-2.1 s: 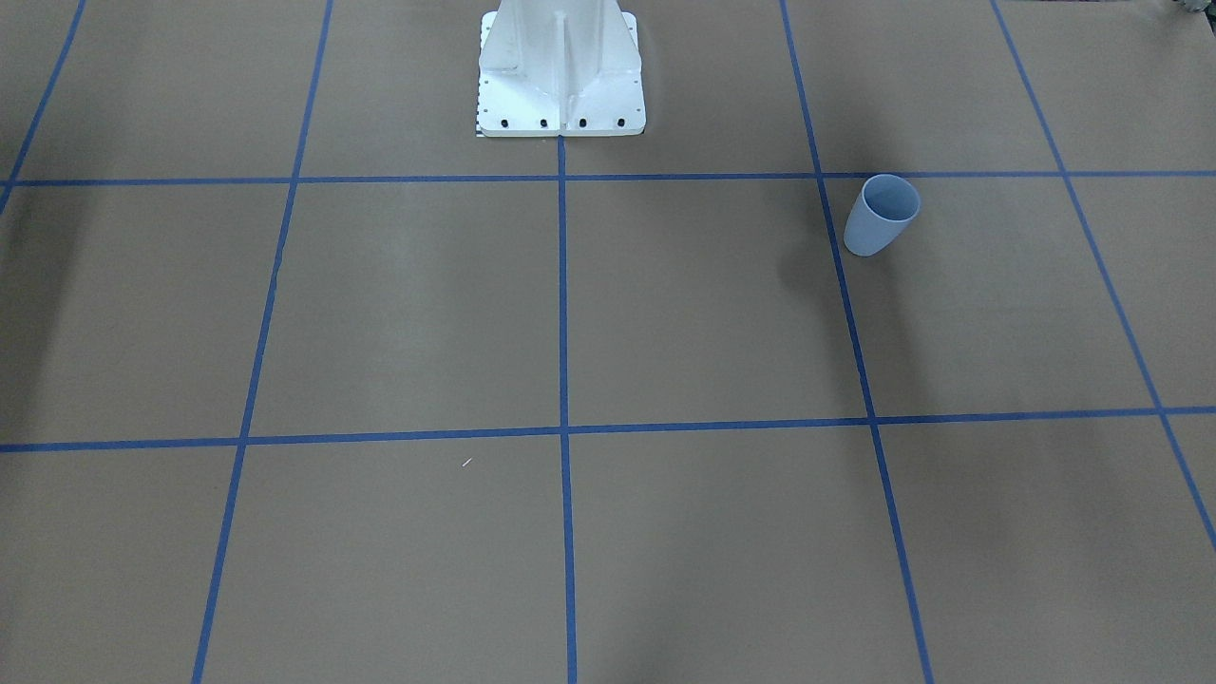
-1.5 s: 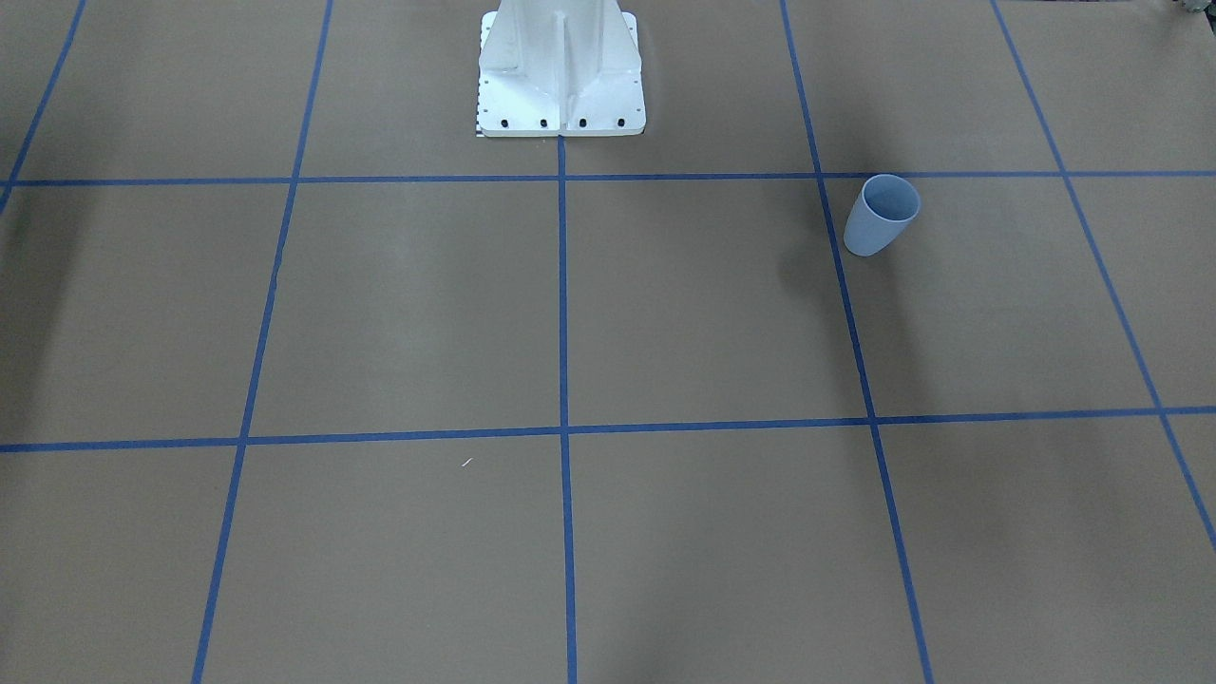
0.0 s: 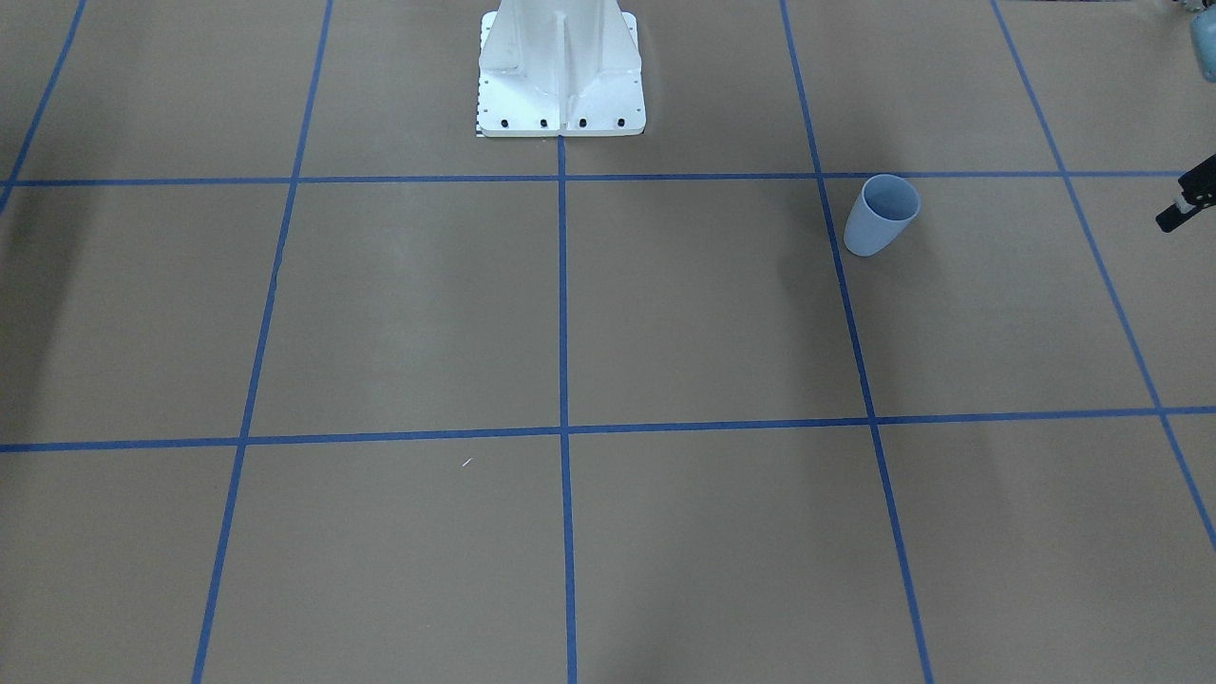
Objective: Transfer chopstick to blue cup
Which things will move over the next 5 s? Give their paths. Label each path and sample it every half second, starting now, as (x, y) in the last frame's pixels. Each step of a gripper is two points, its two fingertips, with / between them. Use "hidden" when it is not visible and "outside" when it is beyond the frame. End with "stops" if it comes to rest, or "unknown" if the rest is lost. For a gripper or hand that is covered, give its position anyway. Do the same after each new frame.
blue cup: (882, 215) (882, 215) (882, 215) (882, 215) (882, 215) (882, 215) (882, 215) (848, 223) (783, 237) (719, 252) (660, 289)
robot's left gripper: outside/(1155, 227) (1110, 243)/(1042, 218) (1103, 243)/(1033, 223) (1027, 225)/(964, 217) (984, 210)/(924, 200) (959, 211)/(901, 203) (940, 224)/(892, 217) (903, 218)/(900, 218) (853, 210)/(850, 210) (723, 259)/(719, 260) (643, 336)/(640, 336)

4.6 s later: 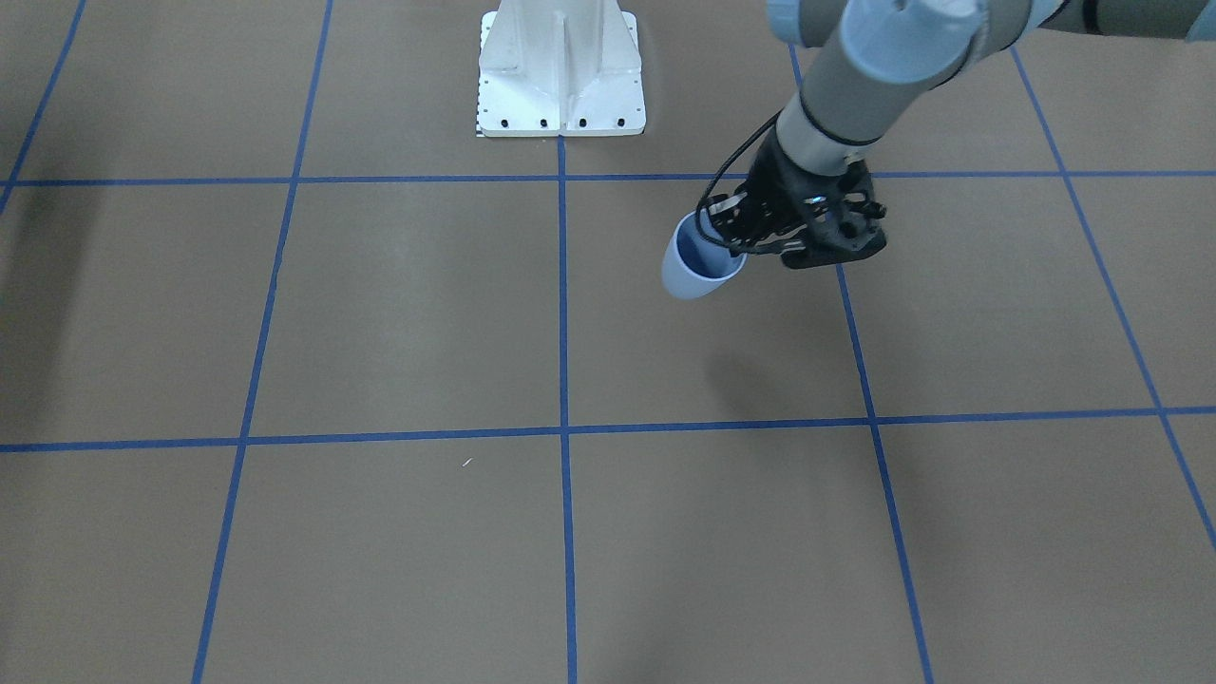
blue cup: (701, 256) (644, 302) (586, 348) (571, 359) stops
robot's left gripper: (694, 283)/(691, 283) (630, 345)/(626, 345) (611, 356)/(608, 357) (604, 356)/(600, 357) (635, 359)/(592, 365) (692, 332)/(623, 336) (781, 344)/(720, 336) (876, 331)/(814, 325) (964, 312)/(903, 308) (1022, 291)/(957, 281) (1025, 272)/(960, 258)

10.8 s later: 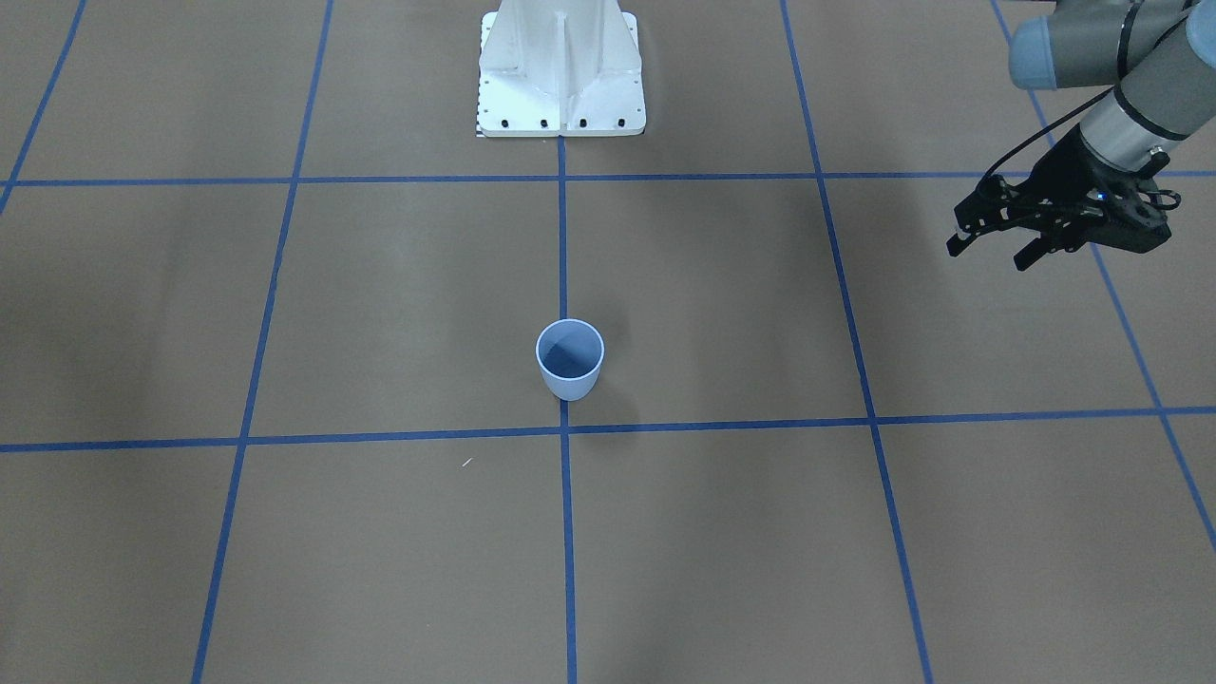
pink chopstick: hidden hidden hidden (490, 313) (517, 308) (544, 303) (560, 302) stops
robot's left gripper: (1015, 266)/(953, 252) (1017, 267)/(955, 253) (1022, 273)/(960, 260) (1023, 276)/(961, 264) (1025, 279)/(964, 267) (1026, 280)/(965, 269) (1027, 280)/(966, 270) (1027, 280)/(966, 270) (1052, 283)/(990, 274) (1131, 301)/(1065, 293) outside/(1189, 302)
robot's right gripper: outside (118, 277)/(106, 278) (406, 233)/(396, 234) (510, 216)/(501, 217) (545, 209)/(536, 210) (554, 215)/(546, 216) (561, 242)/(554, 243) (588, 260)/(539, 267) (507, 263)/(422, 273) (224, 299)/(135, 313) outside

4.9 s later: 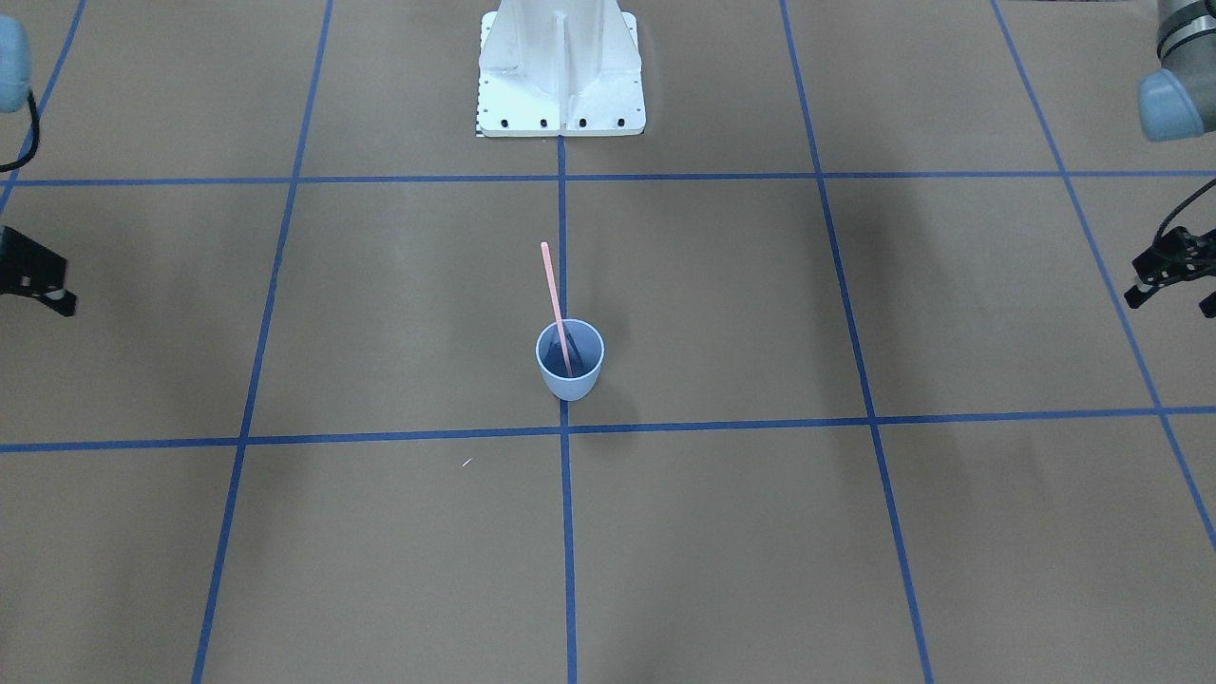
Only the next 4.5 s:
robot's left gripper: outside/(1170, 304) outside outside outside outside outside outside stops
robot's right gripper: (17, 303)/outside outside outside outside outside outside outside outside stops

